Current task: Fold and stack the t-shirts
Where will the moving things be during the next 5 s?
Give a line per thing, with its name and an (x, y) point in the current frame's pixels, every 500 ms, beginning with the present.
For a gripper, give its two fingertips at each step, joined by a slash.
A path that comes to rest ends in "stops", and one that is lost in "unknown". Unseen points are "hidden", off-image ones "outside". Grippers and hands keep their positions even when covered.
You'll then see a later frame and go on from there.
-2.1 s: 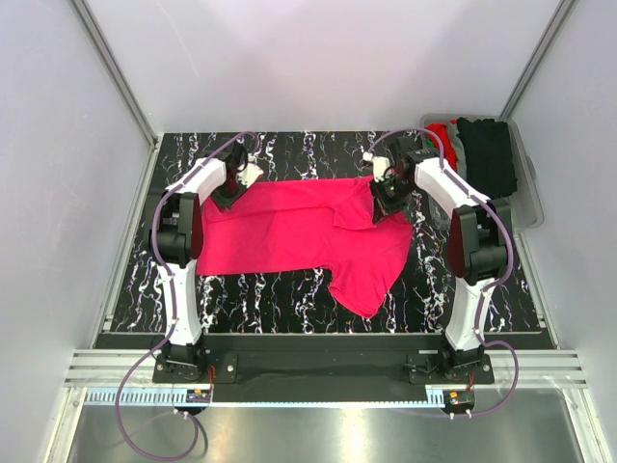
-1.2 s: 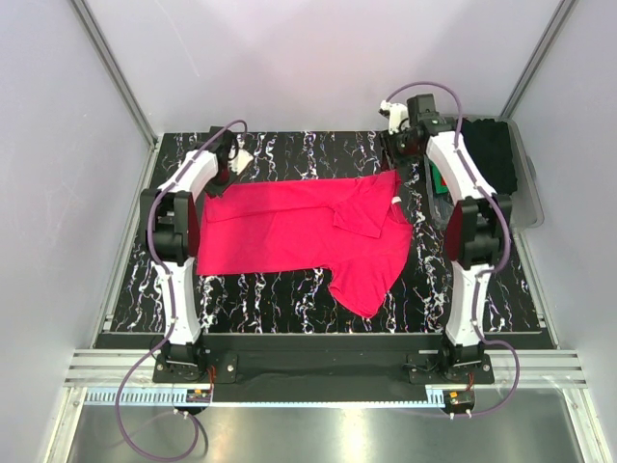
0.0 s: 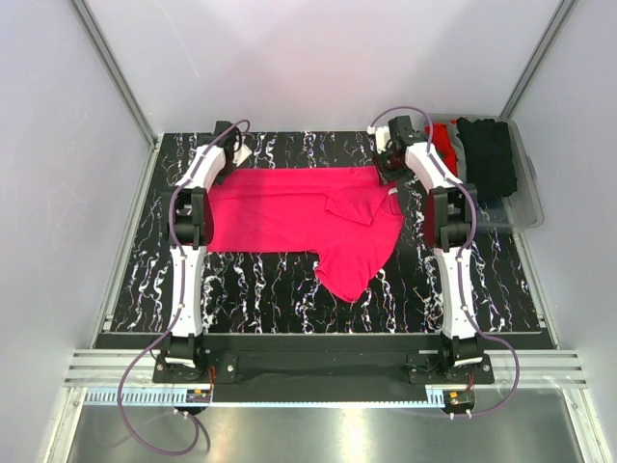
robot's left gripper: (207, 185)/(207, 185) (205, 174)/(208, 177) (215, 149)/(233, 163) (195, 232)/(212, 246) (194, 264)/(209, 277) (195, 257)/(210, 268) (194, 251)/(209, 262) (193, 248)/(208, 260) (186, 237)/(201, 244) (196, 244)/(206, 247) (192, 244)/(202, 247)
robot's right gripper: (382, 185)/(388, 182) (383, 180)/(389, 177) (394, 170)/(401, 162) (379, 260)/(381, 250) (370, 287)/(368, 276) (358, 297)/(354, 286) (360, 306)/(356, 298) (355, 296)/(355, 296) (353, 276)/(353, 276) stops

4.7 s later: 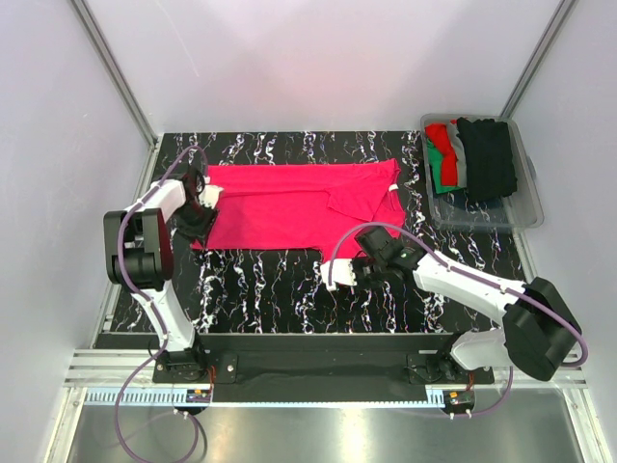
pink-red t-shirt: (309, 212) (309, 212) (308, 209) (304, 199) (302, 197) stops
robot's left gripper: (195, 243)/(205, 246) (194, 246)/(201, 249) (196, 246)/(196, 246) (190, 227)/(190, 227) (191, 208)/(191, 208) (196, 194)/(196, 194) (196, 191)/(198, 192) (189, 181)/(202, 187) (200, 200)/(210, 206) stops
robot's right gripper: (357, 278)/(357, 278) (357, 279)/(357, 279) (364, 253)/(364, 253) (380, 205)/(380, 205) (376, 183)/(376, 183) (374, 167)/(374, 167) (366, 157)/(366, 157) (374, 168)/(379, 161) (377, 215)/(383, 209) (381, 222)/(386, 216) (380, 224)/(382, 221)

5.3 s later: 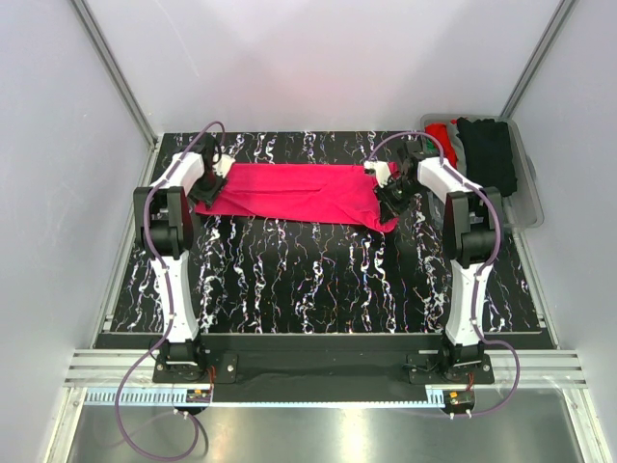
robot's left gripper: (198, 204)/(208, 209) (198, 205)/(207, 210) (196, 211)/(204, 216) (191, 230)/(199, 234) (193, 202)/(198, 204) (204, 215)/(206, 215) (204, 221)/(205, 222) (199, 229)/(202, 231) (204, 230)/(211, 237) (202, 241)/(209, 250) (199, 243)/(203, 247)
robot's right gripper: (382, 223)/(382, 223) (392, 218)/(392, 218) (394, 217)/(394, 217) (394, 217)/(394, 217) (393, 194)/(400, 188) (367, 189)/(373, 184) (370, 188)/(376, 183) (369, 179)/(375, 174) (371, 161)/(379, 155) (366, 166)/(374, 160) (363, 170)/(371, 163)

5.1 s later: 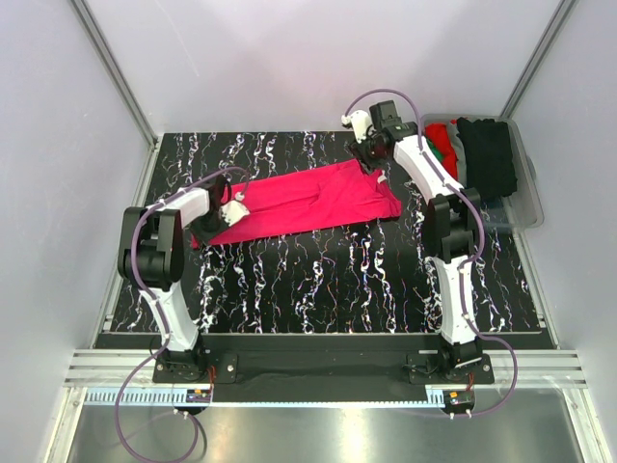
pink-red t-shirt: (298, 204) (296, 218) (296, 234) (300, 235) (299, 236) (298, 236) (297, 235) (301, 230) (307, 227) stops
robot's left gripper: (200, 245)/(201, 245) (210, 284)/(210, 284) (241, 316)/(241, 316) (281, 324)/(282, 329) (307, 294)/(309, 307) (279, 304)/(281, 314) (283, 306)/(285, 316) (305, 299)/(307, 310) (316, 294)/(318, 306) (314, 220)/(327, 239) (260, 281)/(280, 277)
robot's right gripper: (363, 172)/(371, 165) (360, 186)/(368, 180) (345, 201)/(352, 195) (335, 183)/(343, 176) (332, 175)/(341, 167) (338, 185)/(348, 178) (336, 197)/(345, 190) (331, 185)/(342, 177) (330, 181)/(342, 172) (347, 166)/(364, 162) (349, 290)/(362, 297)

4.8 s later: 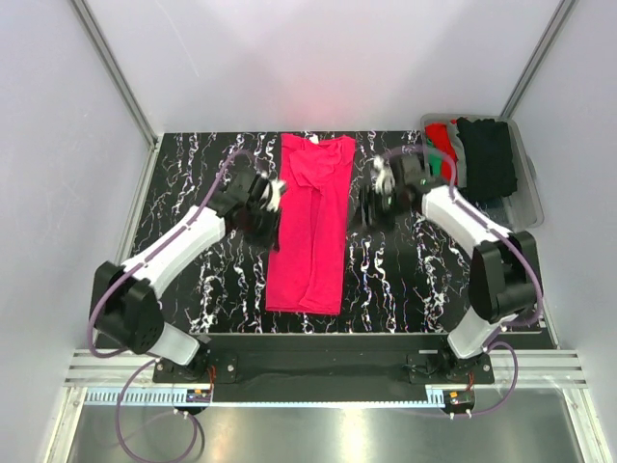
pink-red t-shirt: (310, 224) (310, 224) (310, 224) (310, 224) (312, 206) (313, 194) stops
robot's left gripper: (275, 250)/(280, 251) (260, 293)/(277, 285) (265, 299)/(276, 293) (272, 299)/(273, 299) (274, 267)/(274, 267) (277, 218)/(277, 218) (279, 201)/(283, 200) (261, 223)/(276, 216) (269, 247)/(281, 238) (275, 242)/(285, 235) (280, 239)/(280, 239)
robot's right gripper: (348, 232)/(361, 235) (338, 291)/(350, 298) (332, 301)/(344, 307) (336, 306)/(336, 306) (346, 265)/(346, 265) (344, 224)/(344, 224) (343, 204)/(345, 205) (351, 228)/(357, 232) (341, 245)/(348, 250) (340, 246)/(347, 251) (341, 243)/(341, 243)

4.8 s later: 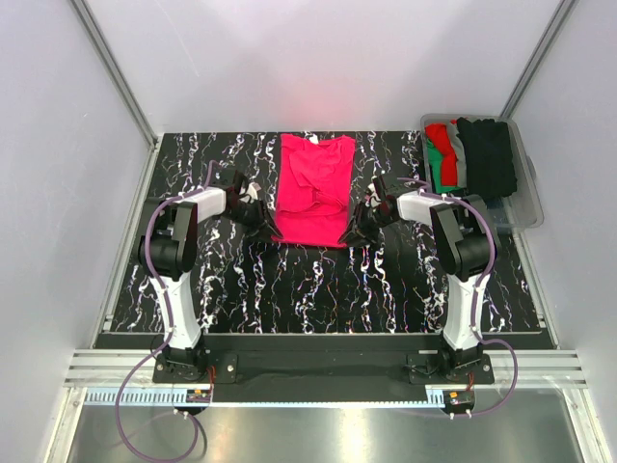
pink-red t-shirt: (314, 191) (319, 191) (324, 193) (326, 194) (326, 191) (326, 179) (327, 178) (328, 178) (320, 201) (258, 256) (203, 293)
robot's left gripper: (277, 241)/(282, 237) (279, 230)/(279, 230) (287, 222)/(287, 222) (292, 210)/(292, 210) (298, 181)/(298, 181) (284, 158)/(301, 154) (280, 181)/(296, 174) (300, 179)/(304, 176) (293, 204)/(293, 204) (228, 250)/(228, 250) (170, 293)/(170, 293)
robot's right gripper: (340, 243)/(343, 245) (345, 239)/(345, 239) (353, 231)/(353, 231) (364, 227)/(364, 227) (361, 186)/(361, 186) (354, 154)/(361, 158) (352, 164)/(358, 169) (347, 178)/(353, 182) (354, 170)/(360, 174) (380, 155)/(385, 159) (379, 162)/(385, 167)

